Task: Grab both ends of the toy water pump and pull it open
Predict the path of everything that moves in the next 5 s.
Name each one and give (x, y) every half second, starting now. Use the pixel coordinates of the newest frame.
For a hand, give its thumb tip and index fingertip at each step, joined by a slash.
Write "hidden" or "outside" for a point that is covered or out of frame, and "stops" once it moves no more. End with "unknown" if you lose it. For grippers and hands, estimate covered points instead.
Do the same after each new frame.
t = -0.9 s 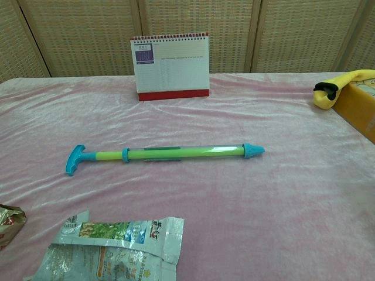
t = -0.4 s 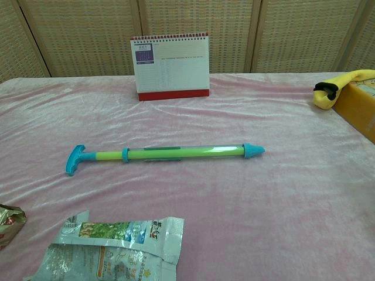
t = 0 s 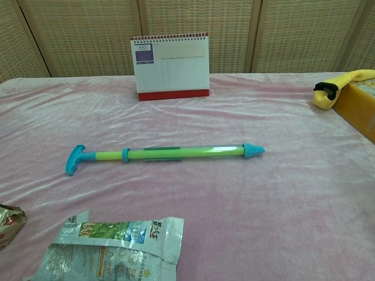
green and blue toy water pump: (165, 153) (165, 153) (165, 153) (165, 153) (165, 153) (169, 162) (153, 133) (146, 111) (147, 104) (156, 112) (168, 116)
left robot hand: outside (0, 120)/(4, 96) (46, 145)/(54, 128) (76, 156)/(83, 142) (91, 164)/(97, 150) (97, 159)/(102, 149) (77, 131)/(81, 120) (65, 113)/(69, 102) (62, 108)/(66, 96) (71, 117)/(74, 105) (80, 121)/(84, 109)
right robot hand: outside outside outside outside outside outside outside outside (324, 133)/(310, 95) (282, 130)/(276, 101) (269, 136)/(264, 108)

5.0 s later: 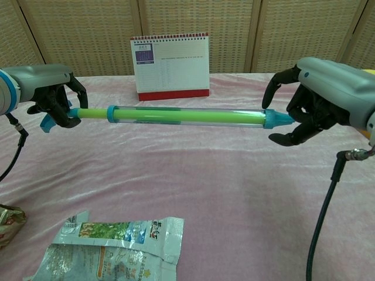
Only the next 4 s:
green and blue toy water pump: (168, 116) (169, 121) (171, 123) (176, 123) (182, 118) (184, 113) (184, 125) (184, 164) (184, 164)
left robot hand: (80, 121)/(84, 109) (80, 121)/(85, 110) (76, 125)/(81, 113) (56, 127)/(60, 116) (30, 126)/(34, 114) (17, 125)/(22, 113) (13, 131)/(23, 121) (1, 158)/(27, 108) (0, 132)/(15, 83)
right robot hand: (269, 136)/(264, 108) (262, 142)/(259, 117) (271, 142)/(272, 121) (298, 140)/(299, 120) (327, 132)/(327, 111) (340, 124)/(339, 102) (341, 137)/(334, 104) (355, 152)/(341, 86) (374, 135)/(370, 76)

